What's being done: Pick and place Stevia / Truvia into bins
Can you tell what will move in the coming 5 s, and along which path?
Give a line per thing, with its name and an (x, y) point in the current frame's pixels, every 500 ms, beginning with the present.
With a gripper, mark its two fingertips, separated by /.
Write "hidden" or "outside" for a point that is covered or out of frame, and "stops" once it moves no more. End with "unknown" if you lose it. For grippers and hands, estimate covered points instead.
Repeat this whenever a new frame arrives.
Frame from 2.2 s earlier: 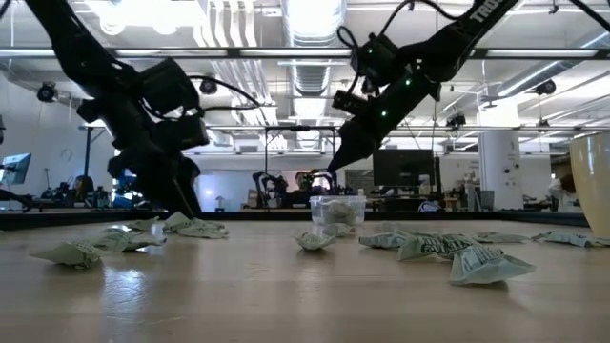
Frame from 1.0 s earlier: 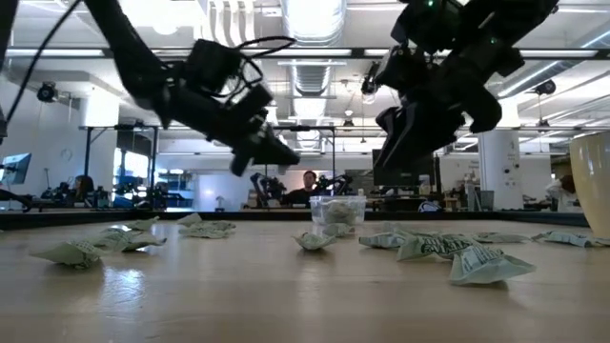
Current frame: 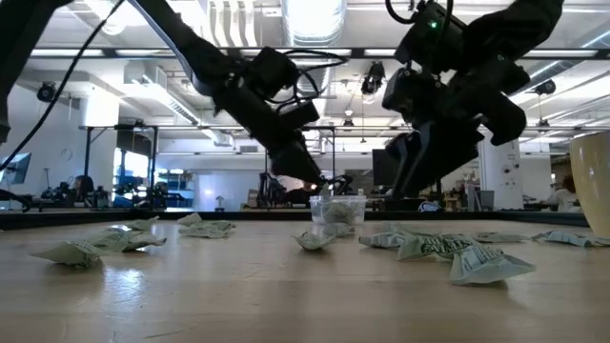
green stevia packet: (396, 230) (396, 230) (398, 230) (377, 219) (355, 186) (351, 181) (347, 191) (343, 201) stops
green stevia packet: (192, 221) (192, 221) (192, 221) (192, 221) (192, 221) (192, 221) (192, 221) (192, 221) (193, 220) (227, 208) (282, 191)
robot's left gripper: (318, 174)/(320, 183) (261, 172)/(256, 176) (219, 127)/(214, 128) (190, 138)/(182, 139) (191, 143)/(183, 145) (194, 145)/(185, 147) (189, 169)/(179, 171) (201, 210)/(189, 214) (193, 220)/(189, 221) (224, 193)/(224, 193) (292, 138)/(292, 138)
robot's right gripper: (405, 195)/(396, 198) (398, 219)/(389, 220) (393, 236)/(386, 237) (366, 215)/(366, 215) (338, 162)/(338, 162) (337, 173)/(338, 173) (341, 169)/(344, 165) (351, 154)/(350, 151) (354, 154)/(354, 152) (388, 173)/(386, 173) (410, 189)/(405, 189)

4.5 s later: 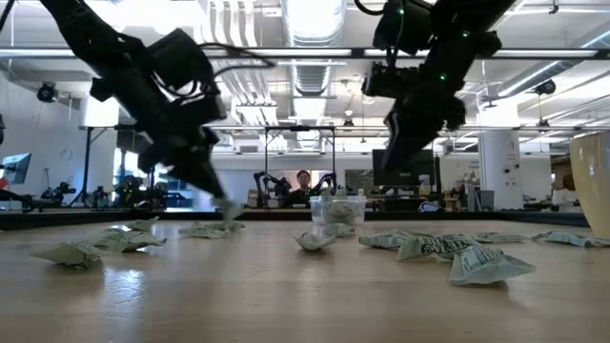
green stevia packet: (227, 208) (282, 191) (327, 183) (329, 200) stops
green stevia packet: (499, 238) (499, 238) (499, 238) (499, 238) (500, 238) (501, 238) (499, 238) (487, 232) (443, 212) (394, 181) (365, 160)
robot's left gripper: (224, 193)/(224, 193) (292, 138)/(292, 138) (319, 176)/(319, 177) (303, 178)/(306, 184) (288, 174)/(290, 179) (282, 174)/(284, 179) stops
robot's right gripper: (388, 173)/(386, 173) (410, 189)/(405, 189) (409, 190)/(404, 190) (456, 213)/(450, 215) (476, 234)/(466, 235) (474, 231)/(463, 233) (483, 240)/(467, 241) (473, 243)/(468, 243) (425, 215)/(425, 215) (366, 155)/(366, 155) (353, 161)/(353, 161)

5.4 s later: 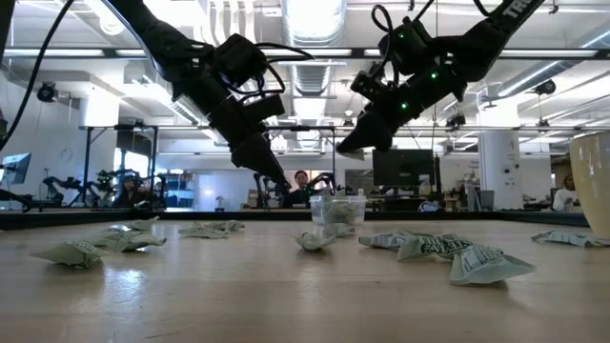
green stevia packet: (352, 153) (343, 167) (342, 172) (340, 199) stops
green stevia packet: (225, 226) (225, 226) (225, 226) (225, 226) (225, 226) (225, 226) (224, 223) (266, 190) (305, 137) (319, 160) (337, 195)
robot's left gripper: (281, 173)/(282, 178) (283, 170)/(285, 176) (283, 171)/(284, 177) (265, 185)/(264, 191) (231, 213)/(225, 215) (223, 221)/(215, 221) (216, 230)/(211, 230) (255, 201)/(255, 201) (303, 145)/(303, 145) (320, 168)/(320, 168) (331, 194)/(331, 194)
robot's right gripper: (339, 149)/(339, 148) (332, 163)/(332, 163) (332, 170)/(333, 169) (334, 168)/(338, 167) (359, 152)/(359, 153) (363, 145)/(362, 147) (365, 147)/(364, 149) (375, 146)/(371, 150) (366, 129)/(357, 130) (361, 136)/(354, 137) (368, 144)/(360, 145)

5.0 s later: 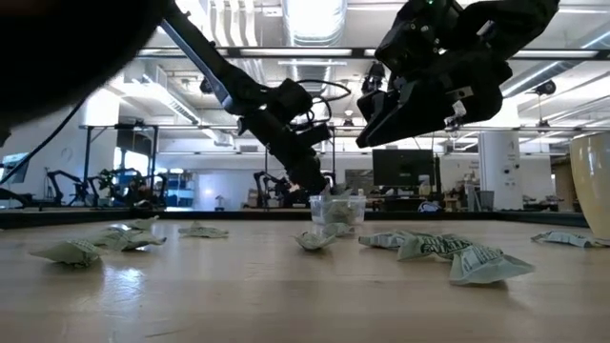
green stevia packet: (342, 209) (342, 211) (329, 211) (318, 212) stops
green stevia packet: (343, 207) (343, 209) (330, 208) (319, 209) stops
green stevia packet: (329, 201) (329, 204) (315, 207) (304, 207) stops
green stevia packet: (340, 204) (340, 206) (327, 205) (316, 206) stops
green stevia packet: (337, 195) (339, 202) (325, 202) (314, 204) stops
green stevia packet: (337, 231) (337, 231) (337, 231) (337, 231) (337, 231) (340, 218) (314, 180) (306, 182) (308, 193) (309, 203) (309, 203)
clear plastic tub: (337, 211) (337, 211) (324, 210) (314, 210) stops
robot's left gripper: (331, 194)/(331, 194) (332, 193)/(333, 194) (303, 194)/(301, 195) (276, 160)/(270, 160) (246, 119)/(240, 118) (233, 108)/(226, 106) (233, 111)/(226, 109) (233, 111)/(226, 110) (233, 112)/(226, 110) (196, 172)/(182, 167) (198, 206)/(179, 202)
robot's right gripper: (368, 144)/(360, 145) (368, 145)/(361, 146) (363, 172)/(356, 172) (338, 197)/(331, 194) (349, 227)/(340, 223) (352, 230)/(350, 229) (317, 169)/(317, 168) (310, 183)/(310, 183) (313, 183)/(315, 179) (351, 168)/(350, 170) (388, 181)/(383, 184)

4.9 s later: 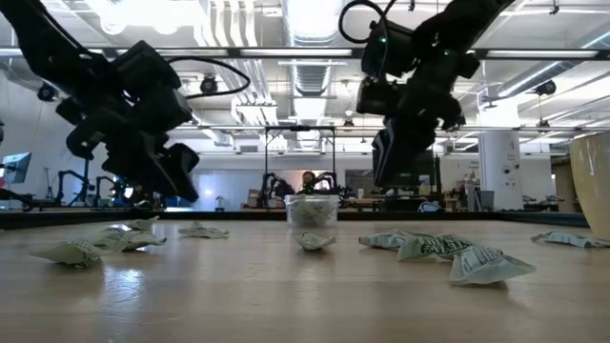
green stevia packet: (203, 232) (204, 232) (209, 228) (259, 170) (288, 170) (309, 189) (314, 198) stops
green stevia packet: (570, 239) (570, 239) (570, 239) (570, 239) (570, 239) (570, 239) (570, 239) (570, 239) (570, 239) (547, 239) (475, 237)
robot's left gripper: (194, 200)/(176, 196) (204, 235)/(186, 234) (198, 237)/(197, 237) (259, 167)/(260, 168) (299, 159)/(300, 160) (310, 181)/(310, 182) (287, 179)/(289, 186) (262, 168)/(262, 174) (261, 160)/(261, 166) stops
robot's right gripper: (383, 181)/(379, 184) (391, 182)/(386, 185) (392, 183)/(387, 186) (391, 183)/(388, 186) (391, 183)/(387, 186) (391, 184)/(388, 186) (419, 196)/(416, 199) (508, 199)/(506, 203) (545, 212)/(541, 214) (565, 231)/(559, 230) (446, 221)/(442, 218)

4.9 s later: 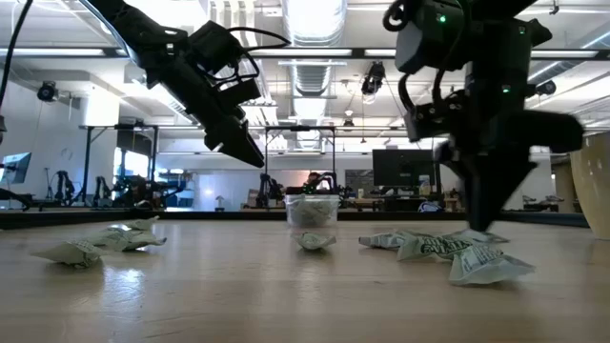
green stevia packet: (476, 237) (473, 237) (471, 237) (468, 236) (441, 222) (390, 200) (352, 198) (314, 195) (312, 200) stops
robot's left gripper: (262, 159)/(262, 165) (262, 160)/(262, 166) (261, 160)/(261, 166) (261, 160)/(261, 166) (261, 160)/(261, 166) (252, 167)/(251, 173) (242, 175)/(239, 181) (240, 176)/(238, 182) (181, 210)/(177, 213) (155, 208)/(151, 210) (144, 209)/(139, 210)
robot's right gripper: (478, 228)/(473, 226) (440, 211)/(435, 209) (475, 227)/(460, 223) (476, 237)/(464, 233) (454, 226)/(452, 225) (351, 163)/(350, 162) (320, 165)/(320, 164) (323, 183)/(326, 181) (339, 154)/(340, 154) (367, 165)/(363, 166) (367, 168)/(364, 169)

